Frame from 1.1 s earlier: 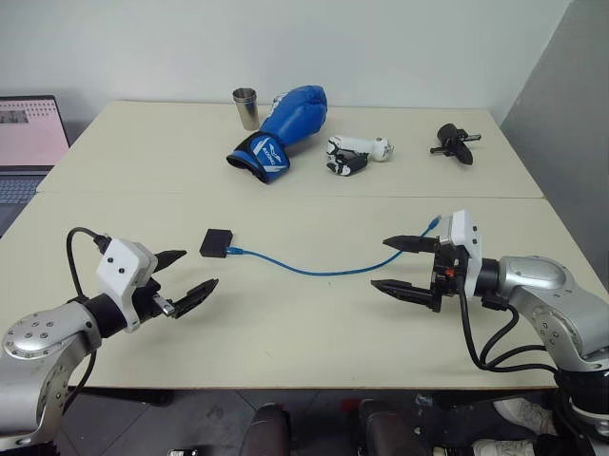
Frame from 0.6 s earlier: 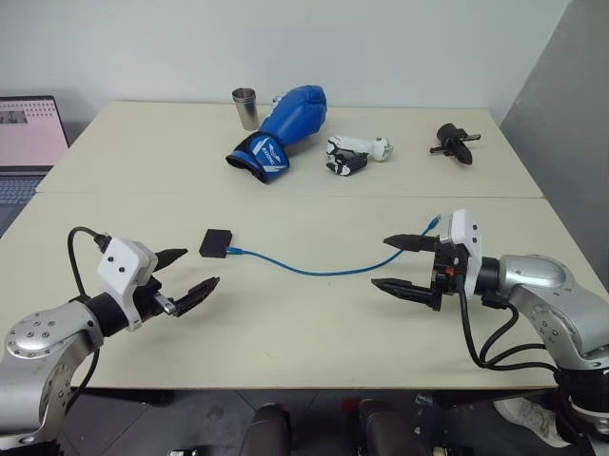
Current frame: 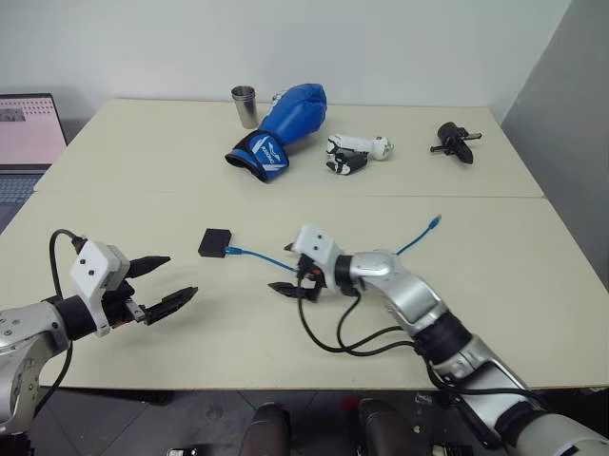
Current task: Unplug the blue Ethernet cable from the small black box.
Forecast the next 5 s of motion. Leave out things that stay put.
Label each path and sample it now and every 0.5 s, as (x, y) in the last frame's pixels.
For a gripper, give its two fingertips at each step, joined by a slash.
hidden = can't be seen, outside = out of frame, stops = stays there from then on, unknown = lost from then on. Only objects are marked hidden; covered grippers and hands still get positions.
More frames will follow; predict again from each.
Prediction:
small black box: (216, 243) (221, 244) (256, 247) (308, 251) (308, 251) (308, 248) (299, 240) (267, 249) (264, 253) (267, 255) (269, 253)
blue Ethernet cable: (336, 257) (341, 257) (368, 259) (403, 274) (403, 274) (404, 273) (403, 269) (388, 262) stops
left gripper: (170, 258)/(198, 288) (181, 262)/(205, 294) (200, 263)/(221, 298) (218, 260)/(236, 295) (223, 262)/(241, 297) (230, 263)/(247, 296) (245, 257)/(259, 276) (266, 244)/(269, 250) (266, 251)/(269, 256) (271, 253)/(274, 257) (274, 251)/(276, 257)
right gripper: (284, 248)/(267, 284) (287, 256)/(275, 276) (324, 267)/(321, 272) (362, 290)/(358, 297) (342, 273)/(335, 283) (325, 257)/(317, 269) (316, 249)/(315, 255) (292, 249)/(293, 259) (289, 252)/(290, 261) (290, 248)/(292, 264) (294, 249)/(294, 269)

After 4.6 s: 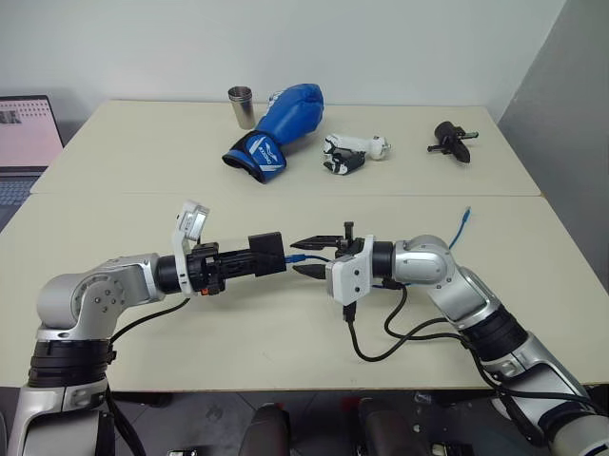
small black box: (267, 254) (270, 253) (272, 253) (274, 254) (274, 255) (274, 256) (274, 261) (264, 256) (266, 243) (238, 239) (210, 234)
blue Ethernet cable: (389, 263) (390, 265) (391, 267) (389, 269) (389, 271) (388, 273) (394, 275) (420, 265) (457, 248) stops
left gripper: (271, 252)/(274, 256) (275, 251)/(277, 257) (278, 251)/(280, 258) (279, 252)/(281, 260) (280, 254)/(282, 261) (280, 255)/(282, 262) (280, 259)/(281, 268) (269, 253)/(271, 262) (272, 242)/(276, 250) (236, 240)/(254, 245) (200, 237)/(231, 240)
right gripper: (289, 245)/(292, 267) (295, 250)/(295, 270) (302, 256)/(297, 273) (297, 256)/(293, 271) (297, 259)/(293, 270) (298, 262)/(293, 270) (313, 265)/(308, 271) (358, 242)/(355, 246) (403, 213)/(386, 218) (372, 219)/(357, 237) (341, 225)/(327, 256)

